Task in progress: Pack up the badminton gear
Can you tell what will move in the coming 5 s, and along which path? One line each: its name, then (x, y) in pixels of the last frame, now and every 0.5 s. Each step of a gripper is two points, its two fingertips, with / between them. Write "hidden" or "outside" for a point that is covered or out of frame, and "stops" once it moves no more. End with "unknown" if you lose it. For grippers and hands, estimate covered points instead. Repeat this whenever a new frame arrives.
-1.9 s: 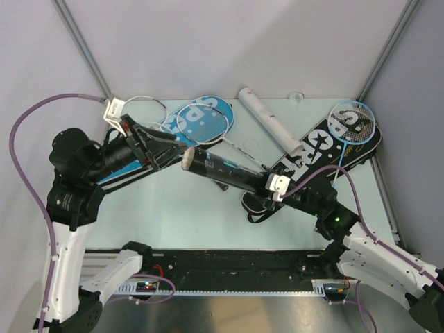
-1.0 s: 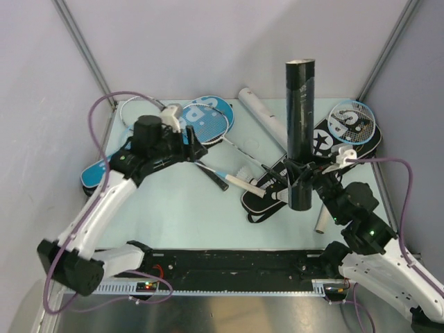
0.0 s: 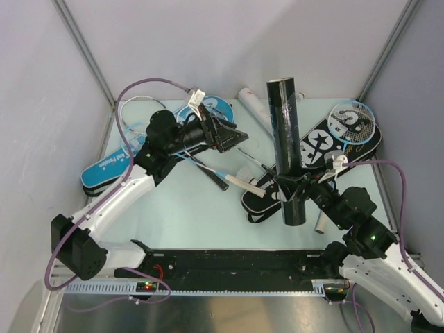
black shuttlecock tube: (287, 153) (269, 147) (255, 143) (244, 143) (220, 149) (196, 167) (190, 179) stops
robot's left gripper: (237, 126)/(248, 135) (260, 134)/(263, 149) (263, 137)/(265, 148) (255, 140)/(257, 146) (227, 140)/(233, 146) (195, 162)/(207, 172) (192, 175)/(203, 187) stops
robot's right gripper: (276, 175)/(290, 168) (255, 173)/(266, 161) (243, 170)/(253, 159) (247, 176)/(261, 164) (264, 180)/(281, 176) (275, 153)/(282, 154) (261, 150)/(266, 151) (255, 144)/(260, 145) (250, 149)/(256, 151) (254, 151)/(260, 153) (259, 147)/(264, 150)

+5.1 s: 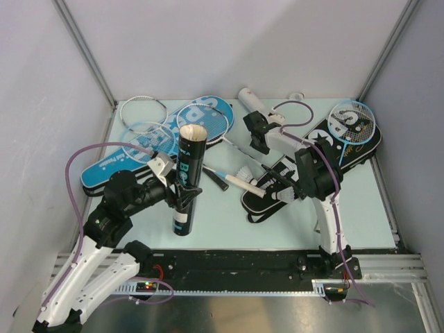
black shuttlecock tube: (188, 180) (188, 180) (187, 180) (186, 180) (187, 180) (194, 183) (199, 186) (201, 188) stops
clear plastic lid: (251, 145) (252, 145) (257, 147) (260, 148) (261, 144) (270, 131) (268, 139) (253, 167) (245, 170) stops
robot's left gripper: (190, 175)/(201, 188) (189, 175)/(201, 188) (189, 175)/(201, 188) (189, 175)/(200, 188) (188, 175)/(200, 188) (194, 177)/(205, 191) (199, 183)/(208, 199) (199, 181)/(207, 199) (199, 181)/(206, 199) stops
robot's right gripper: (259, 147)/(264, 150) (259, 144)/(265, 147) (259, 143)/(265, 146) (260, 146)/(263, 148) (264, 151)/(264, 151) (273, 122)/(273, 122) (273, 135)/(273, 135) (256, 167)/(256, 167) (248, 167)/(248, 167) (247, 163)/(247, 163) (243, 164)/(243, 164)

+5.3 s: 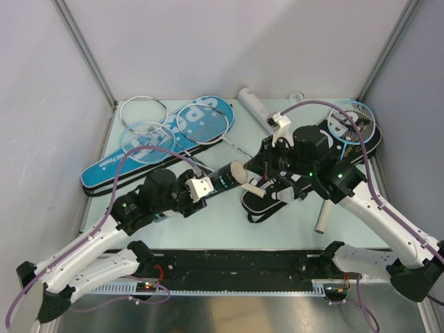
black shuttlecock tube: (201, 191) (201, 191) (200, 191) (198, 192) (192, 196) (188, 200) (185, 203) (182, 205) (181, 205) (196, 191) (206, 181)
clear plastic lid: (242, 171) (242, 172) (239, 172) (237, 173) (232, 174) (232, 177) hidden hidden hidden (240, 166) (243, 156)
robot's left gripper: (197, 184)/(205, 202) (198, 184)/(205, 202) (198, 184)/(205, 201) (196, 186)/(203, 204) (191, 191)/(198, 208) (189, 193)/(197, 209) (184, 201)/(191, 217) (186, 199)/(193, 214) (184, 200)/(191, 216) (198, 181)/(207, 198) (204, 174)/(213, 190)
robot's right gripper: (245, 166)/(245, 166) (246, 168)/(247, 168) (241, 170)/(247, 166) (236, 173)/(244, 168) (229, 175)/(237, 172) (230, 176)/(238, 173) (232, 188)/(238, 184) (229, 181)/(235, 175) (227, 182)/(232, 175) (246, 166)/(253, 162) (250, 160)/(256, 156)

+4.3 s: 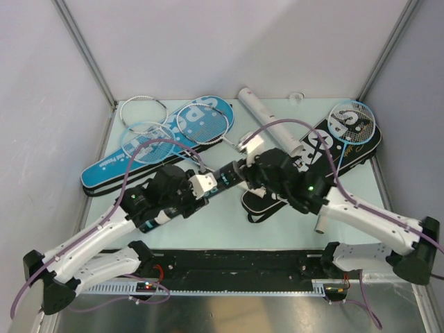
black shuttlecock tube: (192, 196) (205, 183) (209, 178) (211, 176) (208, 179) (202, 173) (182, 161) (166, 171) (163, 194) (163, 191) (164, 183)
clear plastic lid: (239, 170) (243, 158) (244, 153) (244, 151) (238, 154) (224, 142) (181, 116) (135, 134) (108, 186) (110, 194) (112, 183)
robot's left gripper: (193, 188)/(201, 205) (202, 176)/(211, 193) (207, 169)/(217, 187) (207, 168)/(217, 185) (202, 174)/(212, 190) (204, 169)/(215, 185) (174, 153)/(190, 159) (157, 171)/(168, 161) (159, 197)/(160, 182) (159, 204)/(158, 184) (149, 192)/(151, 171)
robot's right gripper: (239, 173)/(246, 167) (247, 161)/(254, 158) (252, 157)/(260, 152) (263, 147)/(265, 146) (232, 156)/(233, 156) (250, 150)/(256, 147) (255, 155)/(275, 147) (251, 169)/(271, 162) (249, 170)/(269, 164) (249, 171)/(269, 165) (254, 166)/(275, 163)

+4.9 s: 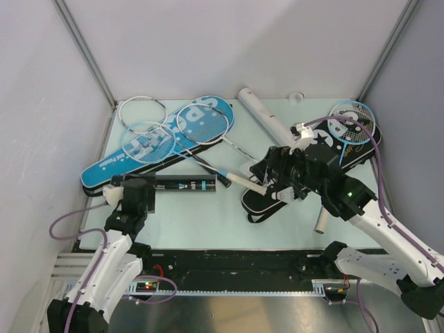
white shuttlecock tube: (271, 122) (271, 122) (271, 122) (271, 122) (271, 121) (270, 114) (237, 127) (217, 134) (214, 141) (212, 155) (202, 177)
clear plastic lid: (244, 93) (244, 93) (244, 93) (244, 93) (244, 91) (242, 73) (207, 70) (184, 69) (186, 75) (201, 90) (225, 126)
robot's left gripper: (152, 195)/(152, 174) (140, 173)/(156, 157) (160, 174)/(180, 171) (160, 174)/(181, 172) (161, 174)/(180, 172) (165, 159)/(183, 154) (196, 137)/(211, 136) (208, 123)/(221, 127) (213, 125)/(219, 127) (213, 139)/(221, 141) (199, 159)/(213, 171)
robot's right gripper: (252, 167)/(272, 164) (272, 152)/(294, 150) (276, 132)/(296, 127) (273, 136)/(290, 129) (274, 139)/(287, 135) (276, 133)/(290, 130) (244, 160)/(254, 157) (223, 169)/(231, 164) (220, 176)/(227, 170) (236, 172)/(246, 164) (267, 150)/(275, 144)

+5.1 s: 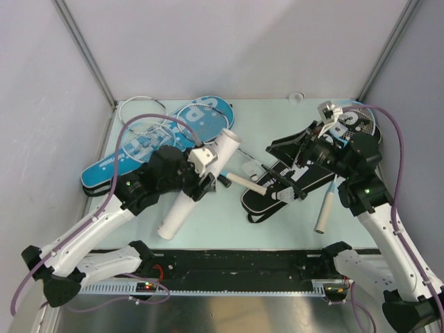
clear plastic lid: (232, 136) (241, 152) (239, 154) (238, 154) (237, 154) (236, 154) (235, 153) (238, 152) (247, 148) (263, 142) (293, 161)
robot's left gripper: (200, 170)/(212, 186) (201, 176)/(211, 194) (200, 177)/(209, 195) (199, 177)/(209, 195) (199, 176)/(209, 194) (198, 176)/(208, 194) (198, 176)/(208, 193) (197, 176)/(207, 194) (203, 171)/(213, 188) (198, 178)/(208, 195) (191, 172)/(203, 188)
robot's right gripper: (267, 147)/(272, 142) (251, 152)/(254, 149) (241, 156)/(243, 153) (240, 157)/(241, 154) (239, 156)/(241, 153) (237, 158)/(239, 154) (237, 155)/(240, 151) (235, 157)/(235, 157) (249, 151)/(249, 151) (265, 141)/(265, 141) (293, 157)/(293, 157)

